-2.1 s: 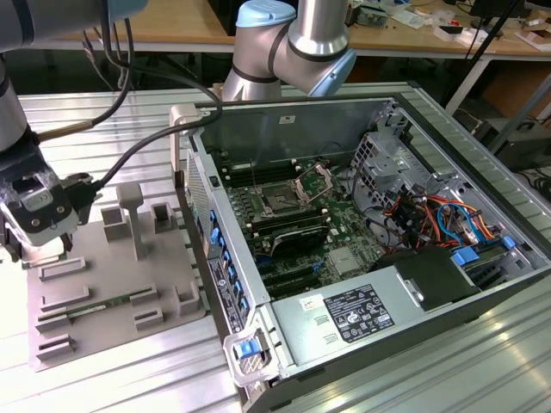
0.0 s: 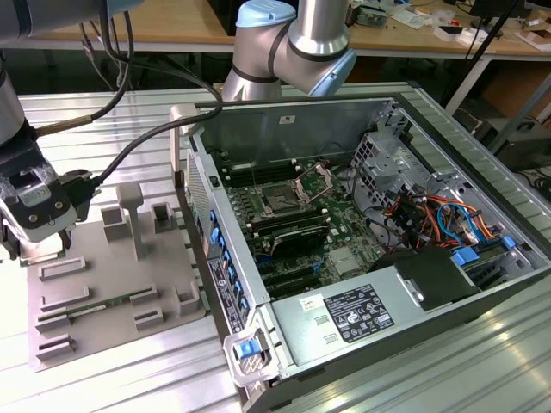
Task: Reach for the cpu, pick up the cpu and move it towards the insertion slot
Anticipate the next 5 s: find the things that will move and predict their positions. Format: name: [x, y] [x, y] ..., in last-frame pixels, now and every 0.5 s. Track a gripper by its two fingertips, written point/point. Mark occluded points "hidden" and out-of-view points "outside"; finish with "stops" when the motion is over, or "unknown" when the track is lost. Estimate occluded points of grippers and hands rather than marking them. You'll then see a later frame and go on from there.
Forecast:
silver square CPU: [40, 246] [40, 245] [39, 244] [39, 243] [38, 242] [37, 241] [37, 240] [36, 239] stops
gripper: [66, 240]/[22, 251] [65, 239]/[21, 250] [65, 238]/[20, 249] [64, 237]/[20, 248] [64, 236]/[19, 247] [63, 235]/[18, 246] [63, 234]/[18, 245] [62, 233]/[17, 243] [61, 231]/[16, 242] stops

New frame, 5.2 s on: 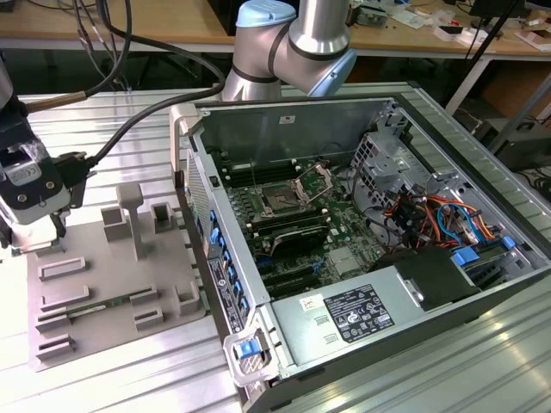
silver square CPU: [34, 235] [33, 233] [32, 231] [31, 228] [29, 226] [28, 224] [26, 223] [25, 220] [23, 217] [22, 214] [20, 211]
gripper: [60, 229]/[14, 239] [59, 227]/[13, 237] [58, 224]/[11, 235] [57, 223]/[10, 233] [56, 221]/[9, 231] [56, 219]/[7, 229] [55, 217]/[6, 227] [54, 214]/[5, 225] [52, 212]/[3, 222] [51, 210]/[1, 220] [50, 207]/outside

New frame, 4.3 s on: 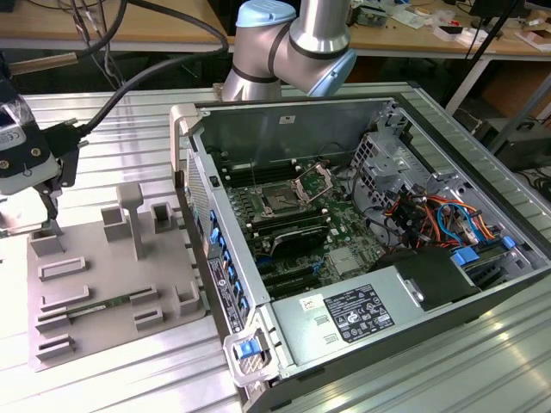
silver square CPU: [22, 215] [21, 212] [19, 210] [18, 207] [16, 204] [14, 201] [13, 198] [11, 195] [10, 192] [8, 189] [7, 186]
gripper: [52, 211]/[2, 221] [50, 208]/[0, 218] [49, 205]/outside [48, 203]/outside [47, 200]/outside [45, 197]/outside [44, 194]/outside [43, 191]/outside [41, 188]/outside [40, 186]/outside [38, 182]/outside

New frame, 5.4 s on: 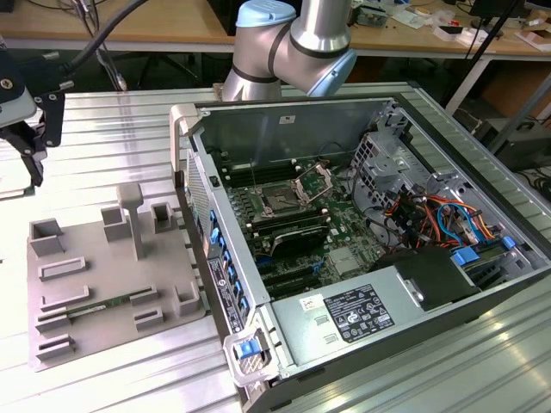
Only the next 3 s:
silver square CPU: [4, 182] [2, 177] [1, 172] [0, 167] [0, 161] [0, 156] [0, 152]
gripper: [37, 178]/outside [35, 174]/outside [33, 170]/outside [31, 166]/outside [29, 160]/outside [26, 154]/outside [24, 151]/outside

